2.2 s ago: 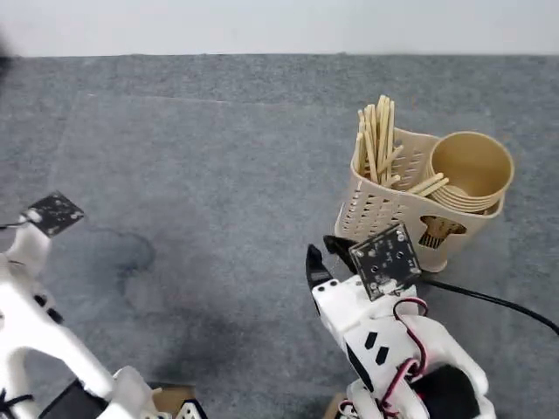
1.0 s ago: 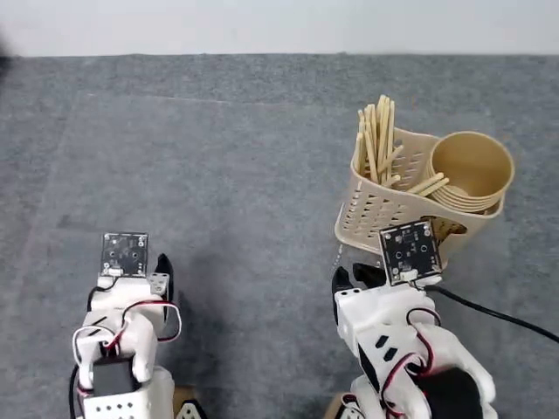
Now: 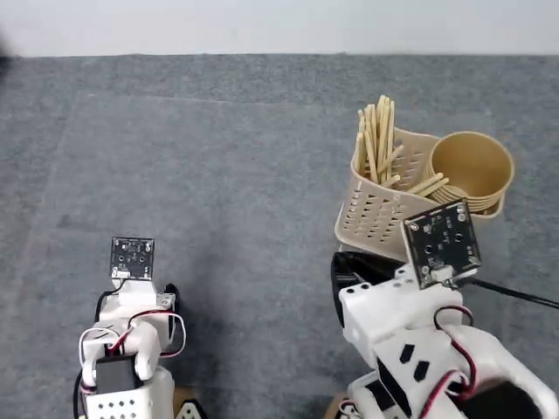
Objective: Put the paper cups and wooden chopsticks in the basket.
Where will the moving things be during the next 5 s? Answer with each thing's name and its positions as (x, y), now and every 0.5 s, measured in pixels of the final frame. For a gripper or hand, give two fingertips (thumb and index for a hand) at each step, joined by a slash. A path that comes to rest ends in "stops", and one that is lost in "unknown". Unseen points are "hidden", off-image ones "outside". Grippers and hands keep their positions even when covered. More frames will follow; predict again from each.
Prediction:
wooden chopstick: hidden (130, 307) (225, 259) (240, 291) (252, 314) (255, 317) (255, 306) (253, 295) (255, 295) (260, 278) (271, 207)
right gripper: (335, 256)/(341, 253) (305, 239)/(312, 234) (289, 240)/(300, 236) (266, 247)/(288, 243) (271, 273)/(298, 268) (281, 294)/(300, 288) (276, 279)/(289, 276) (268, 259)/(282, 256) (266, 257)/(277, 255) (259, 235)/(267, 234) (265, 162)/(274, 161)
human hand: outside (57, 358)/(52, 337) (94, 336)/(93, 286) outside outside outside outside outside outside outside outside

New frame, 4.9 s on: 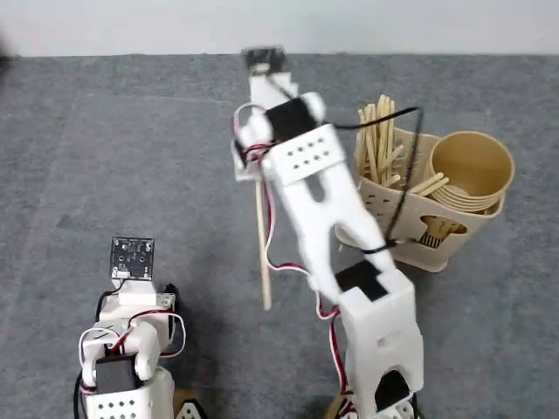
wooden chopstick: (261, 225) (324, 138) (415, 79) (411, 91) (403, 131) (398, 155) stops
right gripper: (255, 176)/(264, 175) (323, 96)/(333, 94) (438, 2)/(452, 2) (431, 13)/(445, 13) (418, 35)/(446, 34) (407, 86)/(441, 85) (399, 180)/(428, 180) (382, 232)/(401, 232) (363, 274)/(371, 272) (361, 301)/(369, 299) (362, 301)/(370, 299)

